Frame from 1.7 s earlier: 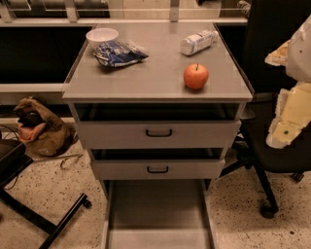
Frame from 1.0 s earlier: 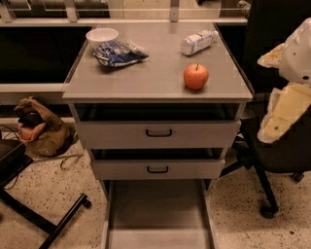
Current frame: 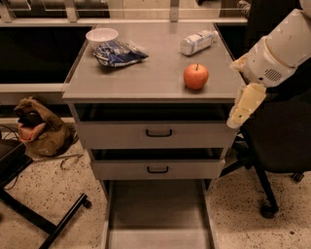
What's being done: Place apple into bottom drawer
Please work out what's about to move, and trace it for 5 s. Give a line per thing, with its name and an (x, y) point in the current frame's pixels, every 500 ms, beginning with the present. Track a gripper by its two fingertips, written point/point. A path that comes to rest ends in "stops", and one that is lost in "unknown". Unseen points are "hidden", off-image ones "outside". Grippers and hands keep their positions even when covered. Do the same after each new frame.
robot gripper: (231, 125)/(231, 67) (221, 113)/(225, 56) (214, 107)/(220, 52) (208, 103)/(215, 51) (196, 101)/(201, 53) (185, 99)/(189, 56) (186, 99)/(190, 56) (188, 99)/(191, 56) (188, 95)/(191, 53) (188, 93)/(191, 50) (197, 100)/(201, 59)

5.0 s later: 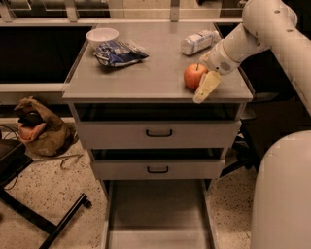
red apple: (196, 76) (196, 76) (196, 76) (195, 76) (195, 76) (194, 77) (198, 80) (201, 82) (199, 96) (196, 118) (196, 130)
robot gripper: (197, 100)/(201, 59) (192, 98)/(195, 56) (190, 97)/(193, 55) (188, 92)/(190, 62) (186, 90)/(188, 65) (185, 90)/(188, 67) (189, 93)/(191, 69) (192, 98)/(195, 70) (190, 112)/(192, 84) (186, 133)/(189, 107) (186, 144)/(189, 119)

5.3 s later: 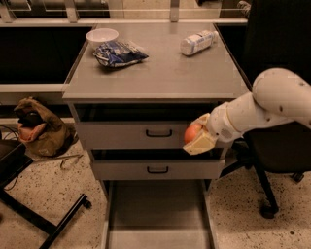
red apple: (196, 135) (184, 170) (177, 186) (173, 193) (163, 210) (161, 216) (158, 223) (159, 221) stops
robot gripper: (186, 149)/(190, 125) (175, 182)/(180, 160) (168, 197)/(173, 175) (164, 204)/(170, 183) (154, 219)/(162, 199) (151, 225)/(160, 206) (149, 231)/(159, 213) (149, 227)/(161, 211) (148, 225)/(162, 210) stops

